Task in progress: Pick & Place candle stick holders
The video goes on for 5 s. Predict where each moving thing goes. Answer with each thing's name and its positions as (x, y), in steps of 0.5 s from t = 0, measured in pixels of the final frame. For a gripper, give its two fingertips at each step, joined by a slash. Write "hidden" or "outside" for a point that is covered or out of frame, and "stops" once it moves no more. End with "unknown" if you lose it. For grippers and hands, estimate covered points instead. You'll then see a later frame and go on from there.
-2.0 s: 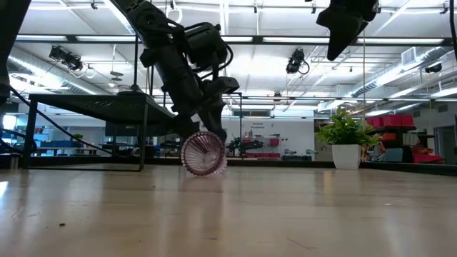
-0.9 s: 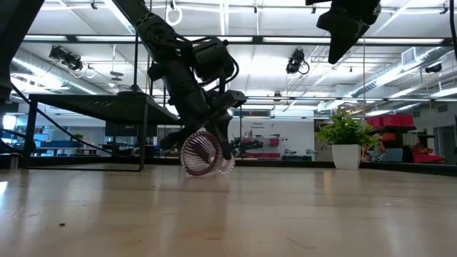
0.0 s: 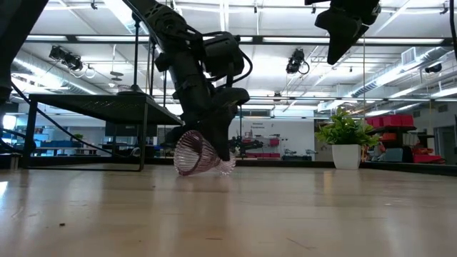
pink ribbed glass candlestick holder: (203, 153) (188, 153) (184, 153) (187, 153) (205, 144) (209, 109) hidden hidden hidden (80, 21) (83, 57)
robot's left gripper: (213, 167)/(222, 163) (203, 171)/(220, 165) (201, 183)/(215, 180) (208, 172)/(221, 169) (231, 137)/(243, 132) (237, 102)/(247, 97) (225, 43)/(232, 36) outside outside (96, 5)/outside (95, 41)/(103, 40)
robot's right gripper: (330, 65)/(331, 64) (329, 65)/(330, 64) (329, 65)/(330, 64) (329, 65)/(330, 64) (329, 65)/(329, 64) (328, 65)/(329, 64) (328, 65)/(329, 64) (327, 65)/(328, 64) (326, 65)/(327, 64) (321, 64)/(322, 63) (315, 62)/(316, 62)

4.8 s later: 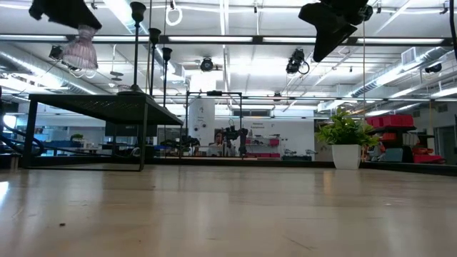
pink ribbed glass candlestick holder: (81, 49) (87, 68) (91, 78) (95, 82) (98, 86) (101, 87) stops
robot's left gripper: (93, 30)/(100, 28) (94, 50)/(103, 50) (90, 57)/(102, 56) (94, 65)/(107, 67) (98, 71)/(111, 73) (99, 74)/(112, 77) (101, 75)/(115, 78) (101, 77)/(116, 80) (100, 76)/(116, 80) (99, 74)/(117, 80) (96, 74)/(114, 79)
robot's right gripper: (315, 62)/(317, 62) (312, 62)/(313, 62) (307, 62)/(308, 62) (305, 61)/(307, 61) (306, 61)/(307, 61) (305, 61)/(306, 61) (304, 61)/(305, 61) (302, 61)/(303, 60) stops

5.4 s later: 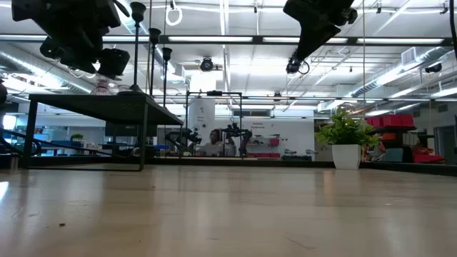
robot's left gripper: (96, 73)/(115, 77) (105, 56)/(121, 61) (107, 35)/(118, 37) outside outside outside outside outside outside outside outside

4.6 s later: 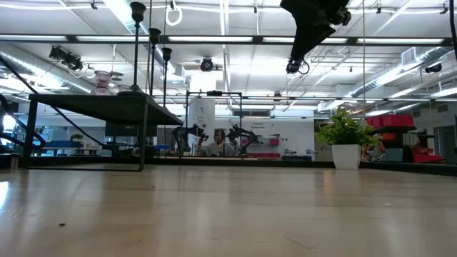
clear ribbed glass candlestick holder: hidden hidden hidden (30, 14) (72, 20) (94, 31) (86, 50) (79, 70) (79, 75) stops
robot's left gripper: outside outside outside outside outside (111, 30)/(113, 22) (105, 48)/(108, 43) (87, 65)/(93, 62) (84, 73)/(92, 72) (81, 76)/(89, 75) (81, 76)/(91, 75)

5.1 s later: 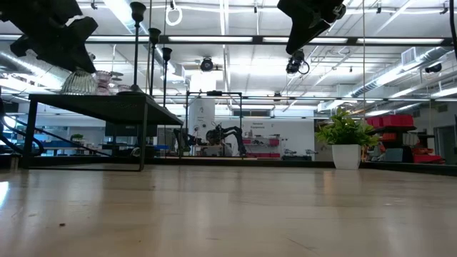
robot's left gripper: (84, 74)/(93, 72) (80, 76)/(91, 75) (81, 75)/(91, 75) (80, 76)/(90, 76) (81, 75)/(91, 75) (82, 74)/(92, 74) (87, 65)/(97, 64) (85, 68)/(94, 68) (84, 69)/(93, 69) (80, 70)/(95, 70) (87, 58)/(100, 57)

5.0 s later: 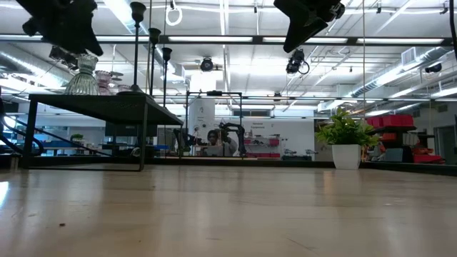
robot's left gripper: (87, 58)/(100, 57) (99, 31)/(104, 25) (95, 12)/(91, 4) (85, 11)/(79, 1) outside outside (140, 26)/(130, 17) (129, 30)/(118, 20) (141, 34)/(134, 27) (132, 63)/(125, 57) (128, 83)/(120, 78)
robot's right gripper: (285, 52)/(286, 52) (285, 52)/(286, 52) (287, 45)/(287, 45) (276, 36)/(276, 36) (273, 42)/(273, 42) (276, 40)/(276, 40) (280, 45)/(280, 45) (276, 76)/(276, 76) (312, 77)/(312, 77) (335, 96)/(335, 96) (337, 102)/(337, 102)

